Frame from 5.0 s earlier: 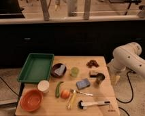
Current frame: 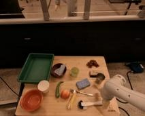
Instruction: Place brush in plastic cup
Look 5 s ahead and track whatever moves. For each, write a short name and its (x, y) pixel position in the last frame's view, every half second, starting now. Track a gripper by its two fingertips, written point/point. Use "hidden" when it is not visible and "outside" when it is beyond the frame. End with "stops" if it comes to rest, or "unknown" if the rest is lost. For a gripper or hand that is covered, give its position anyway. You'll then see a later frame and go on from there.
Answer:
white dish brush: (93, 104) (92, 103) (91, 101) (90, 100) (89, 99) (88, 97) (87, 96) (86, 94) (85, 93) (84, 91) (83, 90)
robot's right gripper: (104, 108)/(99, 91) (103, 108)/(98, 91) (102, 105)/(99, 95) (101, 100)/(100, 99) (102, 98)/(101, 97) (102, 96)/(101, 94) (101, 92)/(100, 91) (98, 90)/(97, 89) (94, 88)/(93, 87) (92, 88)/(91, 87) (89, 87)/(89, 86)

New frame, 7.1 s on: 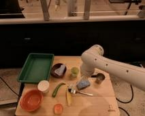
white dish brush: (78, 83) (79, 81) (81, 77) (79, 75) (75, 75) (73, 74) (72, 73) (72, 72) stops
yellow corn cob: (69, 97) (70, 95) (71, 91) (71, 89) (70, 87) (69, 87) stops
red apple: (58, 109) (59, 115) hidden hidden hidden hidden hidden hidden hidden hidden hidden
robot's right gripper: (84, 79)/(83, 78) (86, 76)/(85, 75) (87, 74)/(86, 73) (85, 71)/(84, 70) (80, 71)/(79, 70) (78, 70)/(78, 69) (78, 68)/(77, 68) (78, 67)/(77, 67) stops

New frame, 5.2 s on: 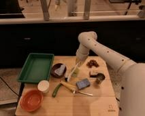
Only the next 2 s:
robot's right gripper: (78, 66)/(77, 66) (78, 66)/(77, 66) (79, 66)/(78, 65) (79, 66)/(78, 65) (83, 69)/(75, 63)

